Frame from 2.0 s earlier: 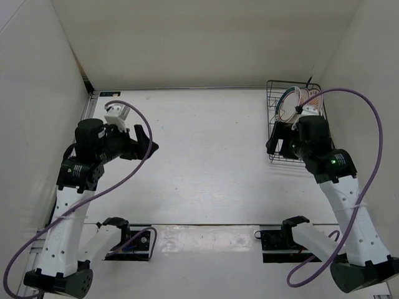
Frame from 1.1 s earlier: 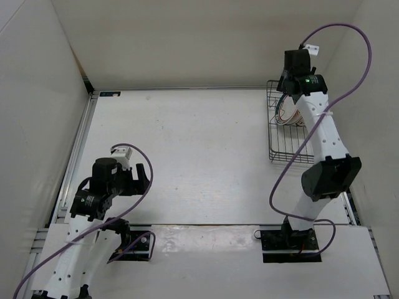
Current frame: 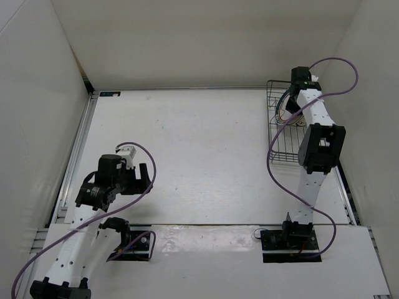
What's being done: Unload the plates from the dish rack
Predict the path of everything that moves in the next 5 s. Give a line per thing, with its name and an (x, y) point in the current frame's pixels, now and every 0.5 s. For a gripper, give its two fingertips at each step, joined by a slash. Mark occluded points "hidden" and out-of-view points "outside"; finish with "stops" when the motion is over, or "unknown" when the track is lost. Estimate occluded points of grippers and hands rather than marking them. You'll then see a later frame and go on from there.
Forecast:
green-rimmed white plate: (288, 105) (289, 104) (297, 85) (228, 120) (196, 164) (194, 170) stops
robot's right gripper: (294, 113)/(298, 114) (294, 112)/(294, 112) (302, 95)/(302, 95) (234, 126)/(234, 126) (207, 171)/(207, 171) (207, 176)/(208, 177) (209, 174)/(214, 174) (212, 153)/(225, 151) (269, 96)/(280, 99) (301, 92)/(311, 97) (304, 105)/(311, 108)

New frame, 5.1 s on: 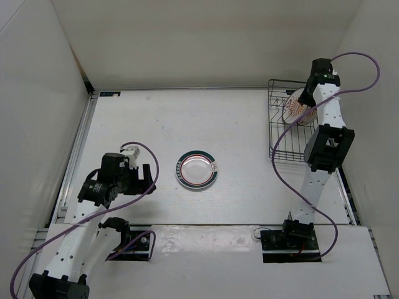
orange sunburst plate: (296, 106) (300, 104) (303, 98) (273, 123) (245, 180) (243, 189) stops
robot's right gripper: (304, 105)/(310, 108) (305, 109)/(305, 109) (314, 99)/(314, 99) (280, 136)/(280, 136) (254, 192)/(254, 192) (251, 200)/(256, 205) (264, 184)/(273, 190) (314, 97)/(331, 112) (324, 103)/(341, 116) (321, 108)/(338, 115) (318, 109)/(323, 111)

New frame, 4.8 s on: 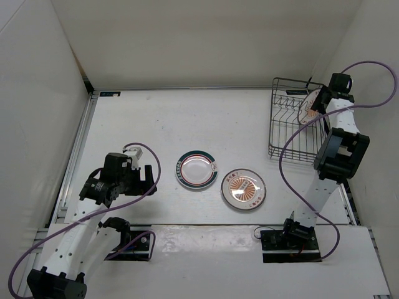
orange sunburst plate: (312, 107) (312, 106) (303, 112) (269, 142) (246, 174) (245, 187) (249, 190) (247, 189) stops
robot's right gripper: (318, 110)/(330, 115) (320, 109)/(320, 109) (327, 96)/(327, 96) (292, 111)/(292, 111) (255, 191)/(255, 191) (251, 194)/(255, 197) (265, 181)/(277, 188) (271, 168)/(284, 174) (267, 130)/(282, 133) (260, 126)/(268, 126) (267, 142)/(267, 142)

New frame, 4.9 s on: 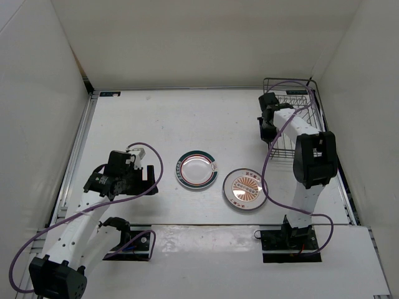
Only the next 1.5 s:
robot's right gripper: (268, 142)/(268, 142) (263, 143)/(269, 142) (265, 113)/(278, 113) (260, 155)/(280, 157)

